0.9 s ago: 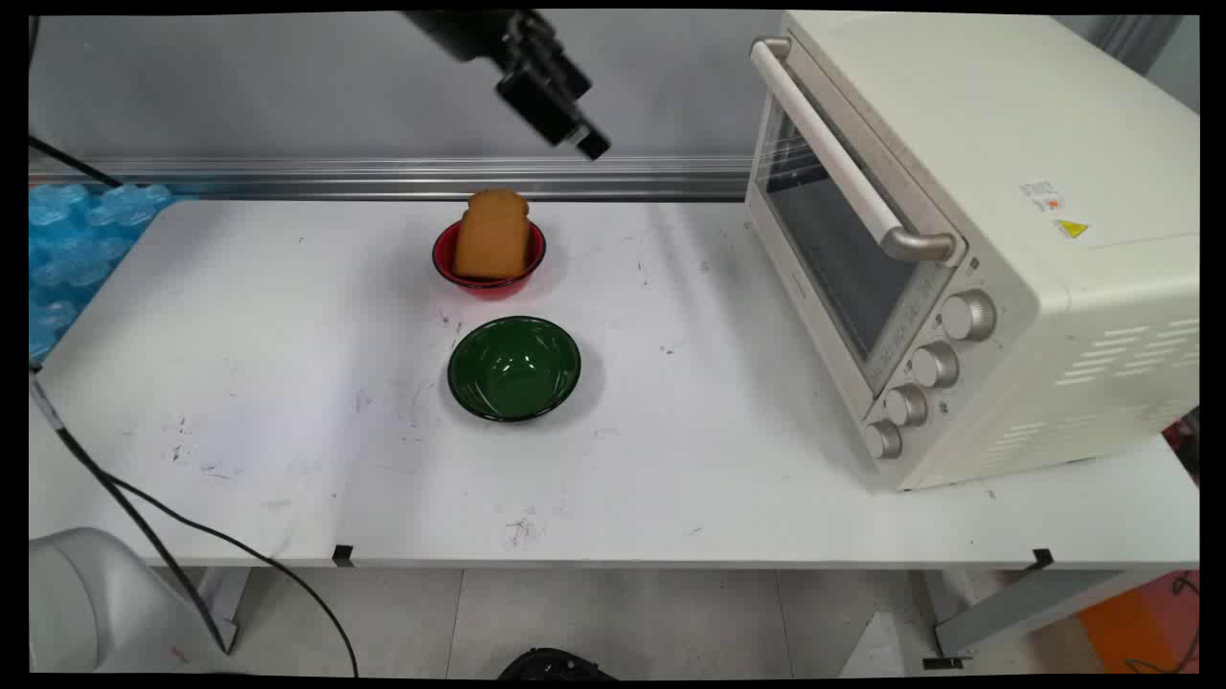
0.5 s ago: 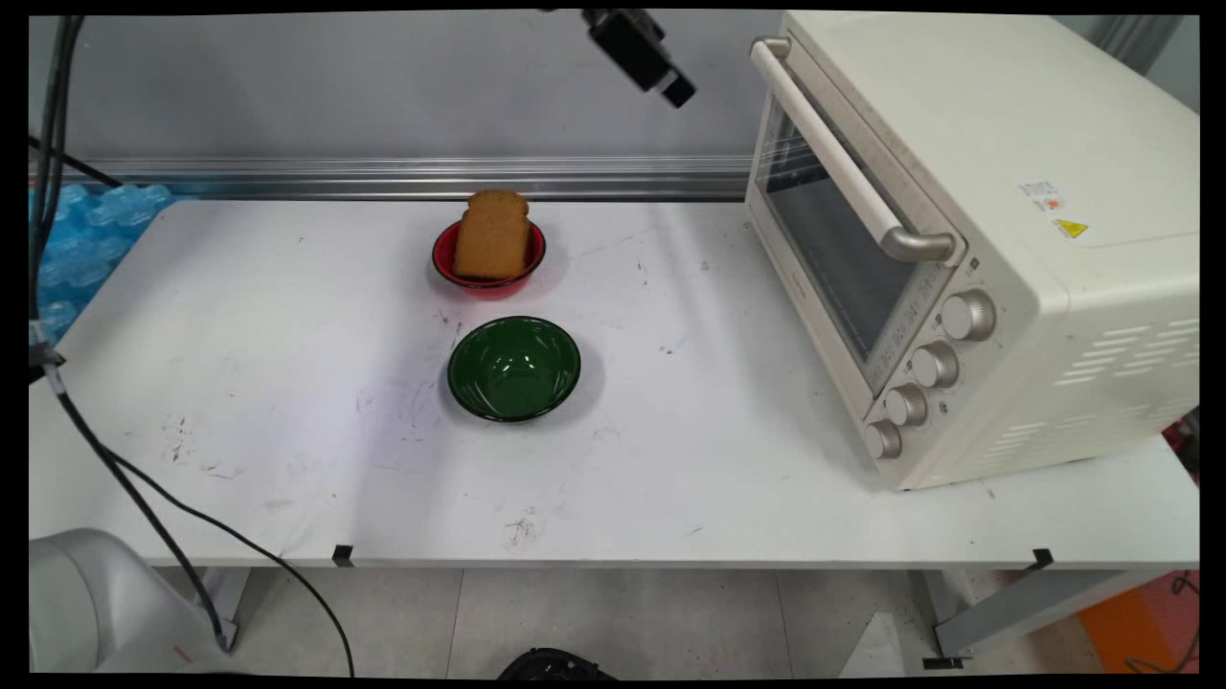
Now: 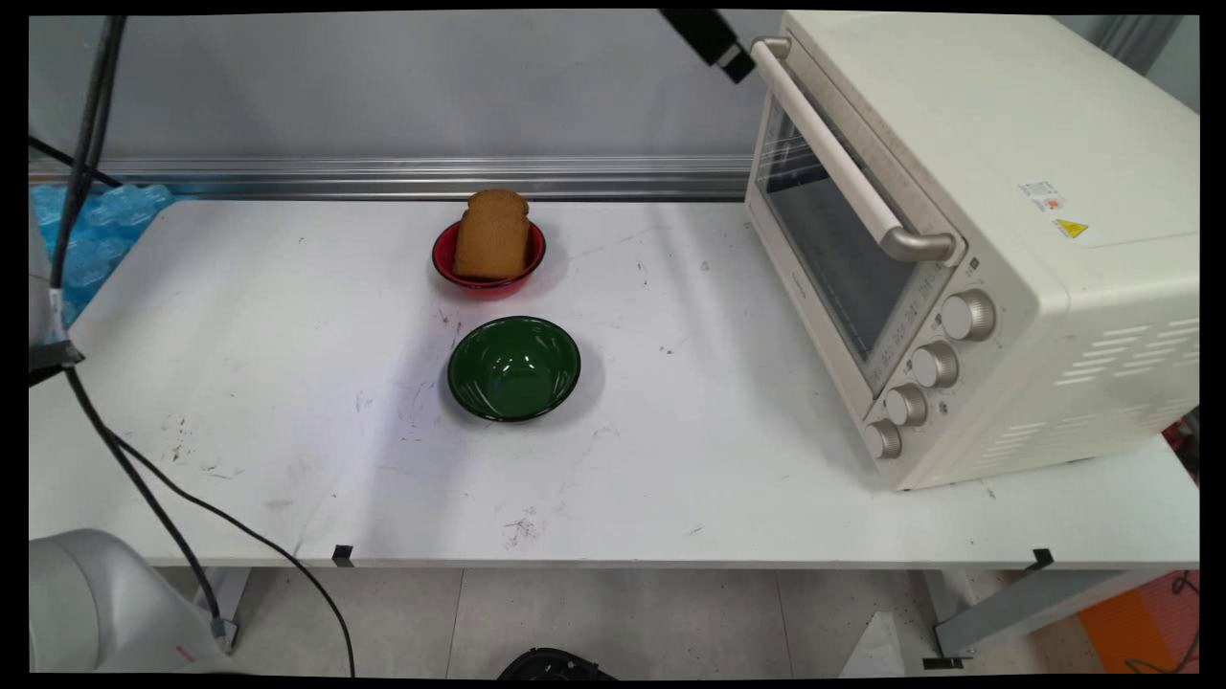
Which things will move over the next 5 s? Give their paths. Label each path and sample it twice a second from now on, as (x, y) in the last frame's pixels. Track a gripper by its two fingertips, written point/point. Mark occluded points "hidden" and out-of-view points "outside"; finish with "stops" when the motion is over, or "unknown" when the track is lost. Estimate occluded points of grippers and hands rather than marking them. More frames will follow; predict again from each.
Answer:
toaster oven glass door with handle: (839, 211) (839, 211) (839, 211) (839, 211) (839, 211) (838, 211) (832, 211) (821, 215) (806, 220) (791, 225) (779, 231)
black robot gripper: (745, 77)/(738, 67) (803, 84)/(795, 74) (825, 92)/(818, 83) (841, 102)/(833, 93) (850, 119)/(842, 110) (849, 136)/(842, 126) (838, 147)/(830, 138) (816, 161)/(810, 152) (789, 178)/(783, 168) (764, 194)/(758, 184) (747, 210)/(741, 201)

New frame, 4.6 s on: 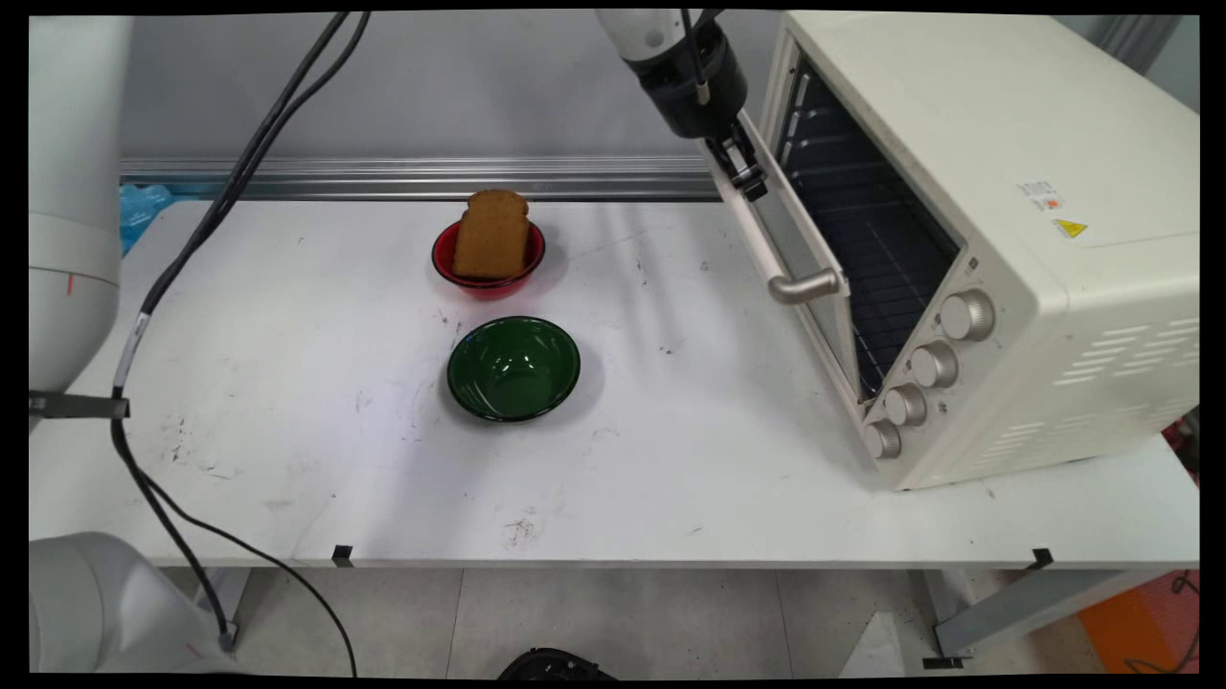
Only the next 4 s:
toaster oven glass door with handle: (787, 226) (776, 232) (765, 238) (754, 245) (741, 255) (731, 263) (726, 268) (722, 276) (718, 281)
black robot gripper: (759, 197)/(753, 188) (744, 214)/(738, 204) (729, 230)/(723, 220) (713, 247)/(707, 237) (693, 266)/(688, 256) (678, 278)/(672, 268) (668, 282)/(662, 273) (658, 285)/(652, 275) (651, 287)/(646, 278)

